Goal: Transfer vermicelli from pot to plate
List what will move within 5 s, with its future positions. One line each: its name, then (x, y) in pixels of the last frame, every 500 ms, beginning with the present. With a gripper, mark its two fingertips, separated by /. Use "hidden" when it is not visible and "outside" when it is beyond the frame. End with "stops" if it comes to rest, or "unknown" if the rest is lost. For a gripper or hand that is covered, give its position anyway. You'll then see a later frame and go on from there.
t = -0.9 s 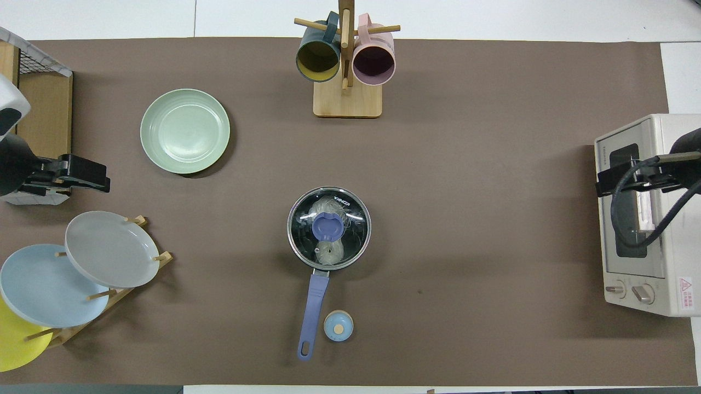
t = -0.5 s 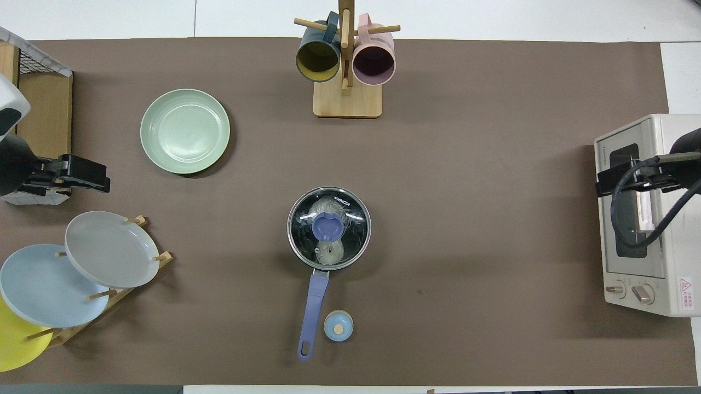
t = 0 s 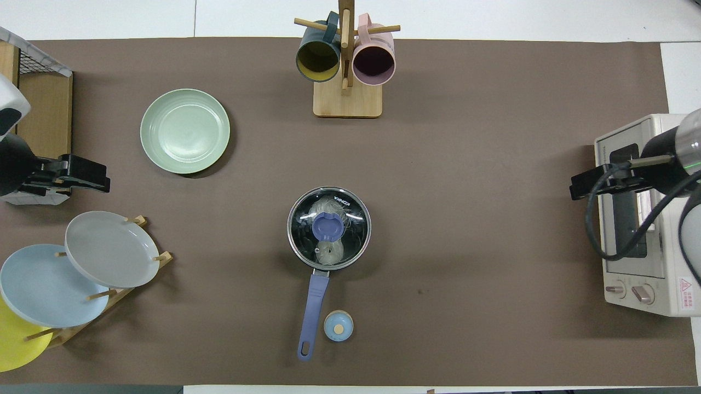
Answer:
glass lid with blue knob: (329, 228) (329, 228) (329, 228) hidden hidden hidden hidden hidden (368, 197) (455, 173) (491, 188)
robot's left gripper: (103, 184)/(42, 188) (103, 184)/(42, 188) (103, 184)/(42, 188) (103, 184)/(42, 188) (103, 184)/(42, 188) (103, 184)/(42, 188) (102, 181)/(41, 184) (101, 177)/(40, 181) (110, 173)/(49, 177) (293, 197)/(244, 201) (339, 215)/(297, 217)
robot's right gripper: (633, 185)/(574, 192) (474, 194)/(416, 196) (343, 212)/(296, 210) (345, 214)/(300, 211) (351, 227)/(307, 225) (352, 230)/(310, 228) (345, 229)/(313, 228) (346, 221)/(315, 221) (419, 172)/(387, 177) (490, 161)/(461, 170) (518, 180)/(491, 189)

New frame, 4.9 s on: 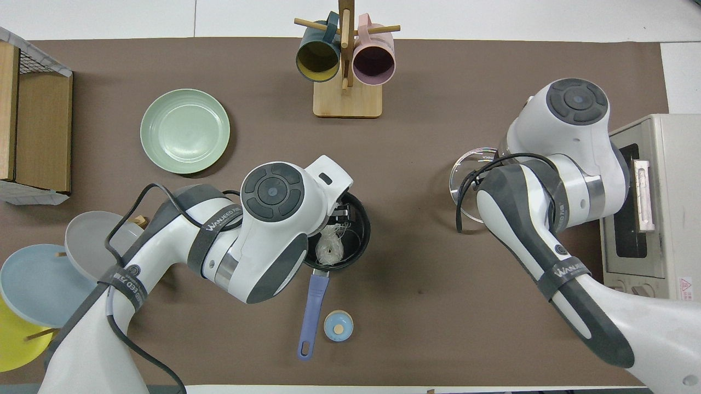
glass lid with blue knob: (490, 186) (493, 194) (496, 200) stops
white vermicelli bundle: (329, 230) (329, 230) (329, 230) (317, 227) (280, 207) (180, 161) (148, 143) (165, 139) (183, 137) stops
robot's left gripper: (339, 217)/(296, 219) (345, 220)/(305, 221) (344, 223)/(309, 222) (324, 219)/(316, 218) (278, 190)/(269, 190) (163, 141)/(155, 142) (162, 124)/(155, 126) (176, 123)/(169, 124) (181, 118)/(152, 119) (125, 130)/(71, 133) (114, 184)/(55, 188)
robot's right gripper: (509, 177)/(481, 186) (517, 192)/(491, 200) (527, 186)/(487, 197) (602, 168)/(549, 178) (644, 181)/(583, 190) (655, 187)/(594, 195) (657, 188)/(597, 194) (661, 188)/(600, 193) (660, 188)/(599, 193) (660, 187)/(600, 193) (675, 187)/(613, 186)

